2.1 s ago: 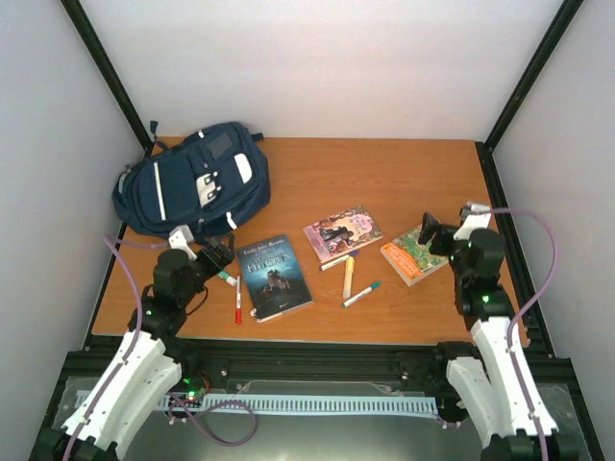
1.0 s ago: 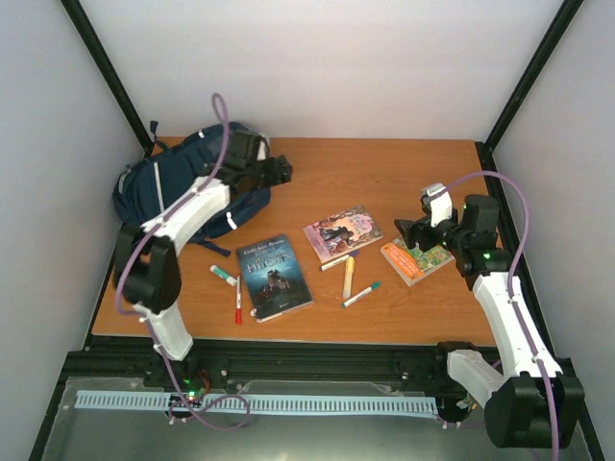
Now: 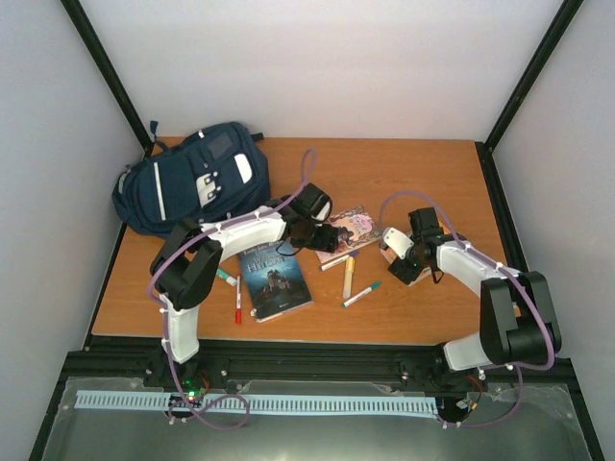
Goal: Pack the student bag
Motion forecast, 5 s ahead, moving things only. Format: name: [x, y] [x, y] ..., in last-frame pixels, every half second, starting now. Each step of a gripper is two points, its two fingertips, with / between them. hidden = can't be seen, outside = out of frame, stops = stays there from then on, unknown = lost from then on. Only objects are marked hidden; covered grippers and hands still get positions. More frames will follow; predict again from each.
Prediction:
pink book: [343, 233] [343, 233] [349, 233] [356, 233] [357, 233] [357, 233] [357, 233] [366, 237] [386, 245] stops
dark blue book: [274, 278] [274, 278] [274, 278] [274, 278] [274, 278] [274, 278] [274, 278] [274, 278] [272, 279] [262, 285] [251, 292]
orange and green book: [420, 253] [443, 251] [449, 249] stops
yellow highlighter: [348, 278] [348, 278] [351, 279] [364, 285] [372, 289] stops
white marker with purple cap: [339, 260] [339, 260] [348, 262] [373, 268] [389, 273] [391, 274] [391, 274] [395, 276] [406, 282] stops
white marker with red cap: [238, 300] [238, 300] [238, 300] [238, 300] [238, 300] [238, 300] [238, 300] [238, 300] [237, 301] [230, 307] [223, 313]
green and white glue stick: [223, 276] [223, 276] hidden hidden hidden [223, 276] [223, 276] [223, 276] hidden hidden [200, 289]
robot's left gripper: [314, 242]/[337, 246] [316, 255]/[339, 260] [330, 270]/[351, 276] [368, 275]/[388, 282] [371, 275]/[392, 285] [329, 218]/[357, 225] [315, 224]/[342, 227] [347, 240]/[370, 242] [342, 253]/[366, 257] [299, 252]/[325, 251] [278, 265]/[305, 265]
robot's right gripper: [393, 273]/[408, 252] [417, 270]/[430, 255] [422, 278]/[437, 263] [419, 273]/[436, 258] [420, 268]/[439, 255] [408, 246]/[429, 235] stops

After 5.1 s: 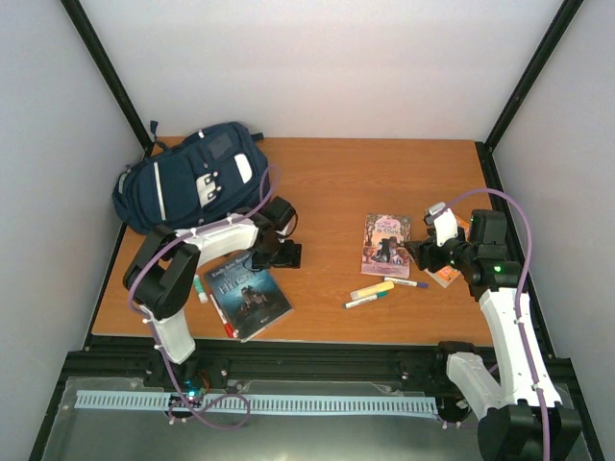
navy backpack: [192, 181] [192, 181] [192, 181] [192, 181] [192, 181] [192, 181] [192, 181] [196, 180] [227, 181] [262, 181] [287, 182]
green and white glue stick: [200, 289] [172, 300] [157, 306] [153, 307] [157, 305] [169, 302] [191, 292] [201, 288] stops
robot's left gripper: [271, 266]/[298, 265] [226, 225]/[257, 218] [133, 275]/[159, 250] [139, 298]/[159, 269] [137, 288]/[156, 258] [131, 245]/[147, 215] [128, 225]/[143, 198] [147, 221]/[152, 212] [183, 213]/[183, 213] [249, 205]/[249, 205] [317, 209]/[323, 204]

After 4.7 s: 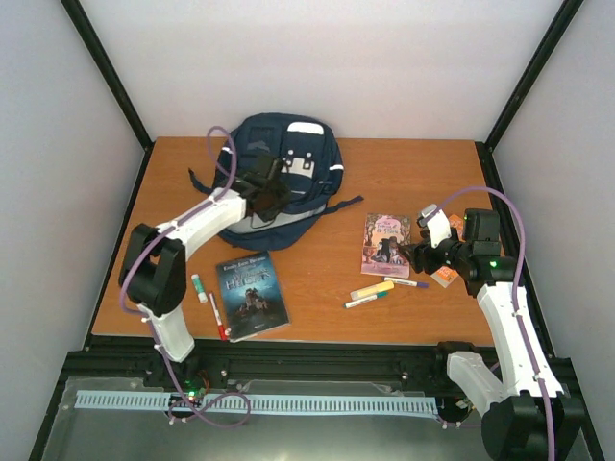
navy backpack: [280, 181] [293, 182] stops
pink book: [386, 245] [386, 245] [386, 245] [386, 245] [386, 245] [386, 245] [386, 245] [386, 245] [383, 245] [374, 246] [368, 247]
robot's left gripper: [284, 202]/[284, 202] [323, 213]/[340, 204] [267, 224]/[292, 217] [249, 222]/[278, 218] [236, 228]/[266, 221] [249, 218]/[277, 211] [317, 231]/[336, 230] [337, 236]/[354, 234] [339, 245]/[358, 243] [335, 247]/[355, 245] [325, 258]/[346, 254]
robot's right gripper: [400, 249]/[421, 235] [400, 249]/[421, 235] [395, 255]/[414, 241] [379, 235]/[396, 222] [374, 234]/[399, 215] [390, 220]/[420, 197] [397, 244]/[409, 235] [403, 248]/[410, 242] [401, 247]/[409, 242] [386, 248]/[392, 244] [375, 247]/[381, 243]

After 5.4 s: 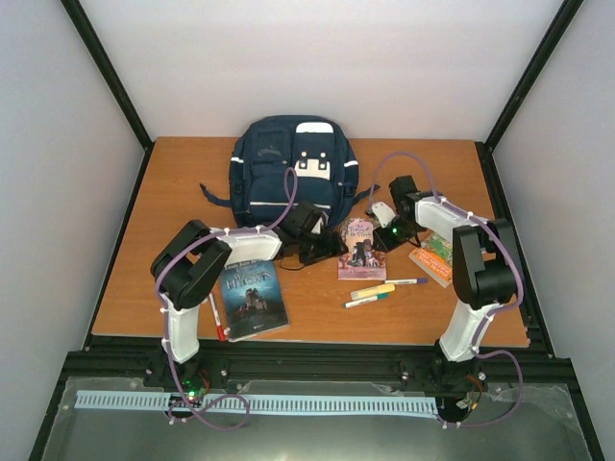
pink book: [362, 249] [365, 247] [368, 246] [367, 246] [364, 247] [363, 246] [362, 246] [363, 248] [354, 234] [348, 219] [343, 204]
robot's left gripper: [327, 258]/[348, 251] [340, 252]/[359, 242] [346, 249]/[358, 239] [359, 237]/[368, 228] [334, 246]/[353, 235] [337, 242]/[354, 232] [346, 243]/[354, 236] [351, 241]/[351, 241] [343, 228]/[344, 228] [325, 201]/[326, 201] [325, 198]/[325, 198]
robot's right gripper: [374, 249]/[380, 245] [375, 251]/[381, 249] [379, 249]/[385, 246] [375, 249]/[381, 246] [374, 249]/[380, 247] [373, 249]/[379, 247] [373, 250]/[379, 247] [374, 253]/[382, 249] [386, 220]/[409, 207] [368, 212]/[386, 196] [350, 216]/[352, 195]

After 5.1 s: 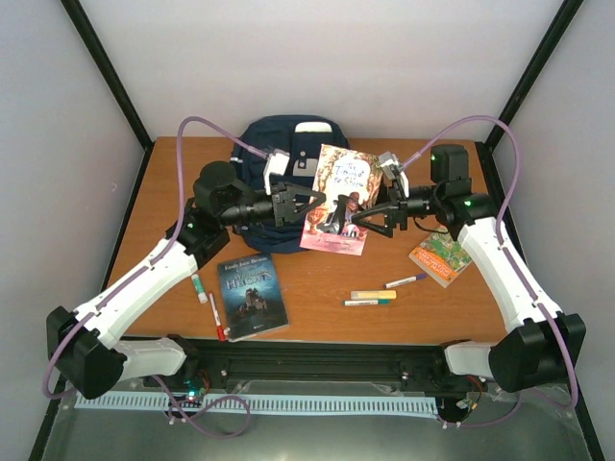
pink book: [341, 200] [338, 199] [335, 198] [348, 199] [365, 204] [404, 195] [408, 194] [412, 193] [398, 204] [375, 220] [350, 239]
robot's left gripper: [324, 196]/[324, 196] [316, 194]/[316, 194] [314, 191]/[314, 191] [285, 191]/[304, 191] [234, 217]/[248, 207] [285, 208]/[301, 214] [297, 227]/[308, 238] [304, 228]/[304, 228] [316, 193]/[316, 193] [325, 184]/[325, 184] [327, 183]/[327, 183]
robot's right gripper: [352, 220]/[350, 197] [357, 224]/[350, 207] [353, 203]/[354, 200] [360, 196]/[360, 195] [378, 214]/[379, 214] [417, 202]/[418, 202] [422, 201]/[423, 201] [422, 201]/[423, 201] [415, 193]/[416, 193] [393, 219]/[393, 219] [362, 237]/[362, 237]

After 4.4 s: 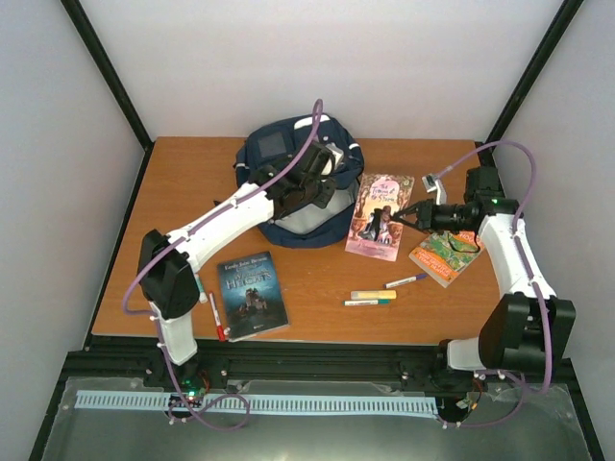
pink book: [380, 217] [346, 238] [375, 245] [388, 250] [385, 255] stops
robot's left gripper: [325, 184]/[325, 184] [327, 184]/[327, 184] [325, 205]/[325, 205] [307, 217]/[327, 225] [248, 242]/[265, 239] [249, 248]/[259, 240] [256, 244]/[264, 236] [258, 245]/[265, 238] [259, 247]/[267, 239] [264, 241]/[267, 237] [261, 242]/[270, 234]
robot's right gripper: [395, 217]/[395, 217] [362, 236]/[363, 236] [388, 243]/[389, 244] [400, 248]/[407, 251] [375, 238]/[383, 230] [326, 242]/[331, 228] [312, 250]/[315, 236] [312, 237]/[312, 237] stops

